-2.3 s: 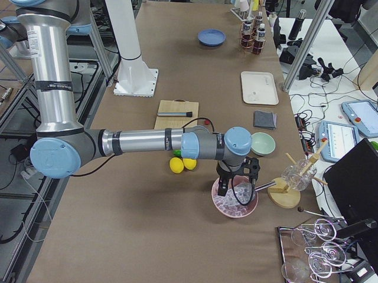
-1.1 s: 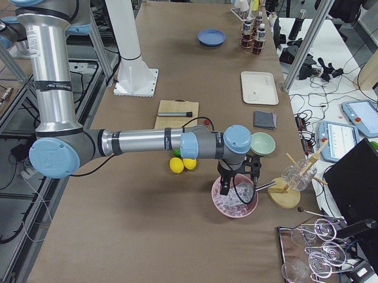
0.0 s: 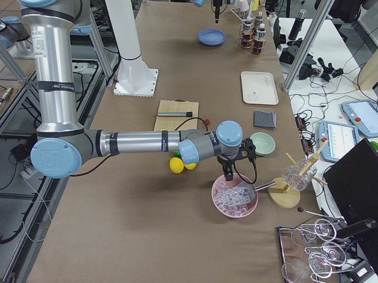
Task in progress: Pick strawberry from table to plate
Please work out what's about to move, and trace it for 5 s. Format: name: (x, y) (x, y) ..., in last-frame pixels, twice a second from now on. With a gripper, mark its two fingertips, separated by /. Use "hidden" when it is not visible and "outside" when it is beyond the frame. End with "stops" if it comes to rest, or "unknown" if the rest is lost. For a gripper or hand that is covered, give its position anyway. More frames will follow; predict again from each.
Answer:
blue plate: (211, 37) (211, 37) (211, 37) (211, 37) (216, 38) (219, 43) (215, 55) (208, 70) (204, 79) stops
red strawberry: (207, 122) (207, 122) (207, 122) (207, 122) hidden hidden (207, 122) (207, 122) (207, 122) (207, 122) (207, 111)
right gripper: (229, 180)/(229, 176) (228, 179)/(228, 175) (228, 178)/(228, 174) (228, 178)/(228, 174) (231, 161)/(231, 157) (228, 140)/(228, 136) (220, 128)/(220, 124) (213, 125)/(213, 122) (209, 125)/(209, 121) (207, 125)/(207, 122) (208, 114)/(208, 111)
left gripper: (217, 23)/(217, 21) (216, 28)/(216, 26) (215, 31)/(215, 29) (214, 31)/(214, 29) (216, 31)/(216, 29) (216, 37)/(216, 35) (212, 48)/(212, 46) (205, 62)/(205, 60) (201, 69)/(201, 68) (201, 71)/(201, 70) (202, 66)/(202, 64)

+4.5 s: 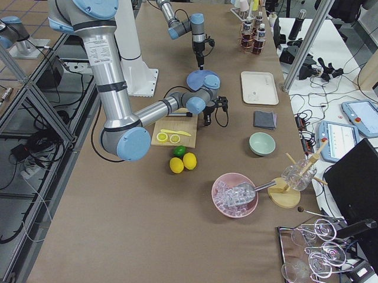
red strawberry: (207, 122) (207, 111) (208, 99) (205, 90) (201, 84) (196, 78) (196, 78) hidden hidden (196, 78) (196, 78)
right gripper: (207, 125)/(207, 122) (208, 113)/(208, 110) (208, 102)/(208, 99) (206, 93)/(206, 90) (201, 87)/(201, 84) (198, 81)/(198, 78) (215, 93)/(216, 90) (235, 122)/(238, 119) (242, 165)/(247, 161) (244, 189)/(250, 185) (241, 192)/(247, 189)
left gripper: (201, 71)/(201, 70) (202, 66)/(202, 64) (204, 60)/(204, 58) (207, 55)/(207, 52) (211, 50)/(211, 48) (216, 46)/(216, 43) (217, 32)/(217, 30) (220, 11)/(220, 9) outside outside outside

